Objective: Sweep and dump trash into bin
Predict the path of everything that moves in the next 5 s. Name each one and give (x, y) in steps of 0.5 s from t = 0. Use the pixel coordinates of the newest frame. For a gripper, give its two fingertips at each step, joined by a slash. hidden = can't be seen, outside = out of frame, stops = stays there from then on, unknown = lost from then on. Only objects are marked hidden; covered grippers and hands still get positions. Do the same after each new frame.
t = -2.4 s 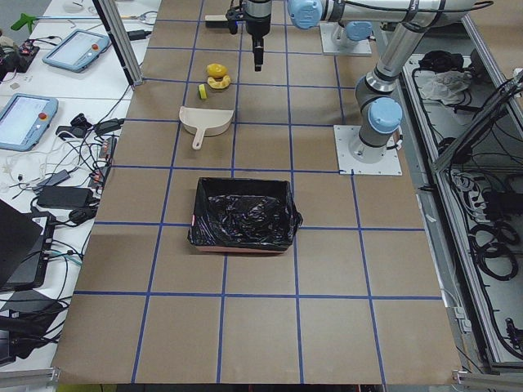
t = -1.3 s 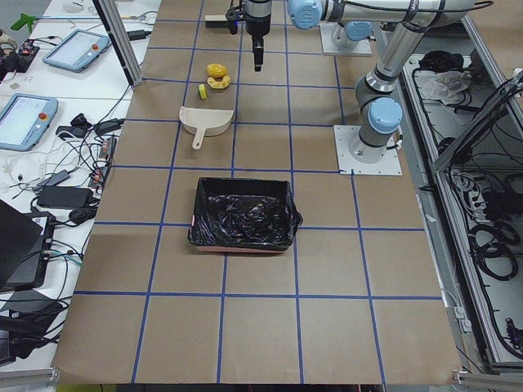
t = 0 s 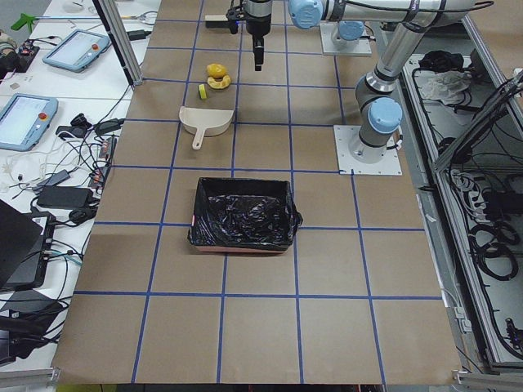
robot's left gripper: (258, 71)/(256, 54) (258, 71)/(256, 54) (258, 71)/(256, 54) (258, 71)/(256, 54) (258, 71)/(256, 54) (258, 71)/(256, 54) (258, 71)/(256, 54) (258, 71)/(256, 54) (256, 73)/(255, 57) (237, 91)/(244, 75) (209, 115)/(229, 106)
robot's right gripper: outside outside outside (253, 9)/outside (252, 13)/(251, 4) (251, 18)/(251, 9) (252, 21)/(252, 12) (252, 21)/(252, 14) stops

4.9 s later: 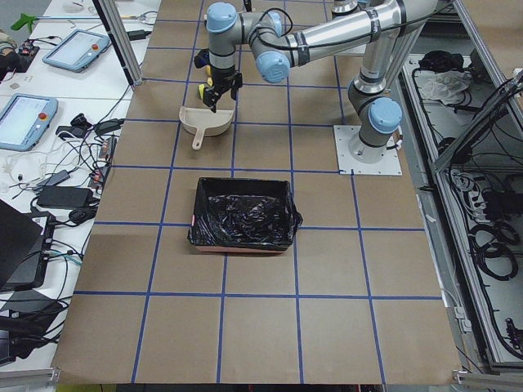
beige brush with black bristles: (222, 20) (219, 20) (217, 23) (217, 33) (220, 42) (225, 50) (226, 54) (228, 57) (228, 58) (227, 63) (226, 68)
robot's left gripper: (215, 111)/(233, 100) (194, 126)/(218, 125) (191, 136)/(214, 138) (190, 140)/(212, 142) (190, 141)/(211, 143) (196, 143)/(205, 144) stops
robot's right gripper: (252, 20)/(251, 17) (246, 19)/(246, 16) (244, 25)/(243, 22) (243, 37)/(244, 34) (250, 48)/(250, 46) (254, 54)/(255, 51) (255, 58)/(256, 55) (257, 61)/(258, 58) (256, 62)/(258, 59) (255, 68)/(256, 66) (251, 75)/(253, 72)

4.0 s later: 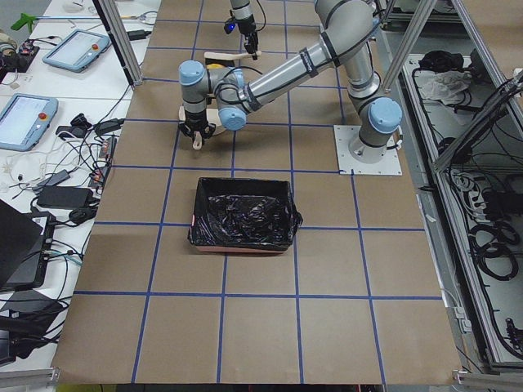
beige brush with black bristles: (228, 58) (227, 63) (226, 69) (225, 74) (224, 82) (224, 89) (225, 96) (227, 102) (231, 107) (235, 105) (240, 102)
yellow-orange potato-shaped lump: (216, 70) hidden hidden hidden hidden hidden hidden (204, 109) stops
curved croissant: hidden hidden hidden (213, 93) (213, 99) (213, 104) (213, 111) (213, 116) stops
robot's right gripper: (256, 63)/(258, 60) (255, 69)/(256, 66) (251, 76)/(253, 73) (249, 81)/(251, 78) (248, 88)/(250, 85) (249, 95)/(252, 93) (248, 105)/(250, 102) (251, 110)/(253, 107) (258, 119)/(261, 116) (265, 124)/(268, 121) (268, 116)/(271, 114)

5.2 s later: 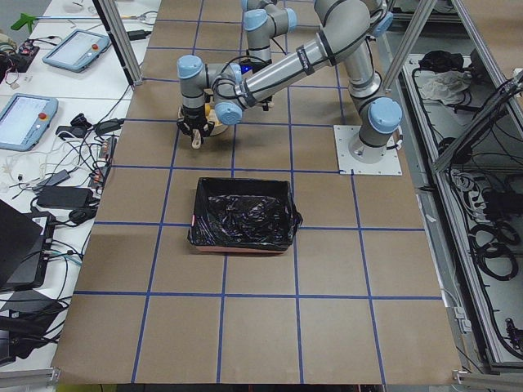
beige dustpan: (204, 123) (204, 123) (204, 123) (204, 123) (204, 123) (203, 122) (202, 119) (195, 101) (192, 93) (196, 100) (217, 134)
beige brush with black bristles: (241, 101) (233, 78) (226, 56) (218, 33) (215, 20) (215, 12) (218, 9) (220, 11) (221, 13) stops
yellow sponge: (185, 109) (185, 109) (185, 109) (185, 109) (185, 109) (184, 108) (183, 105) (176, 86) (176, 81) (182, 89) (202, 124)
curved croissant: (212, 117) (212, 117) (212, 117) (212, 117) (212, 117) (212, 117) (211, 116) (208, 101) (205, 93) (210, 100) (230, 134)
robot's left gripper: (194, 142)/(202, 143) (194, 142)/(202, 143) (194, 142)/(202, 143) (194, 142)/(202, 143) (194, 142)/(202, 143) (193, 141)/(201, 142) (193, 139)/(201, 140) (188, 127)/(196, 128) (185, 119)/(193, 120) (192, 125)/(201, 125) (207, 153)/(217, 153)
robot's right gripper: (267, 112)/(270, 110) (264, 93)/(266, 90) (258, 65)/(260, 61) (249, 39)/(250, 35) (245, 24)/(245, 20) (245, 13)/(245, 10) (247, 12)/(247, 9) (248, 14)/(248, 12) (249, 16)/(249, 13) stops

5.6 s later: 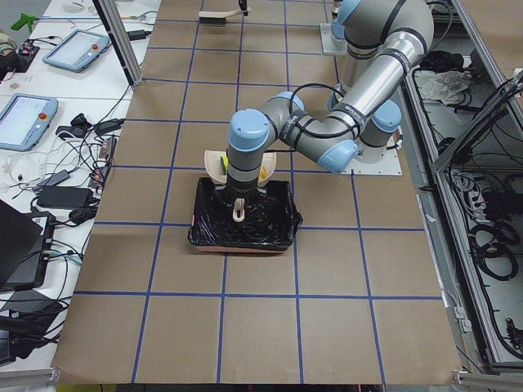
beige dustpan: (240, 173) (250, 207) (256, 228) (256, 225) (249, 208) (230, 172) (213, 139) (208, 135) (203, 132) (199, 128) (200, 127)
yellow sponge: (226, 165) hidden hidden hidden hidden hidden (239, 207) stops
yellow-orange potato-shaped lump: hidden hidden (254, 210) (254, 203) (253, 198) stops
curved croissant: (254, 174) (263, 203) (268, 220) (264, 214) stops
robot's left gripper: (233, 210)/(244, 211) (238, 244)/(250, 245) (243, 251)/(255, 252) (239, 240)/(250, 240) (224, 229)/(236, 230) (206, 194)/(217, 198) (196, 167)/(207, 169) (187, 150)/(197, 152) (186, 151)/(194, 153) (185, 145)/(193, 146) (187, 140)/(195, 141)
robot's right gripper: (247, 19)/(247, 16) (247, 20)/(247, 17) (247, 20)/(247, 18) (247, 20)/(247, 18) (246, 21)/(247, 16) (245, 17)/(246, 8) outside outside outside outside outside

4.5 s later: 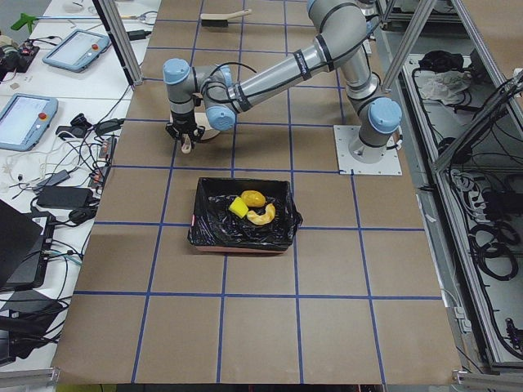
robot's left gripper: (185, 146)/(193, 147) (187, 140)/(195, 141) (190, 142)/(198, 143) (190, 143)/(200, 144) (189, 138)/(203, 139) (198, 120)/(213, 117) (212, 91)/(224, 82) (234, 74)/(238, 58) (244, 73)/(243, 57) (248, 73)/(247, 56) (253, 74)/(253, 58)

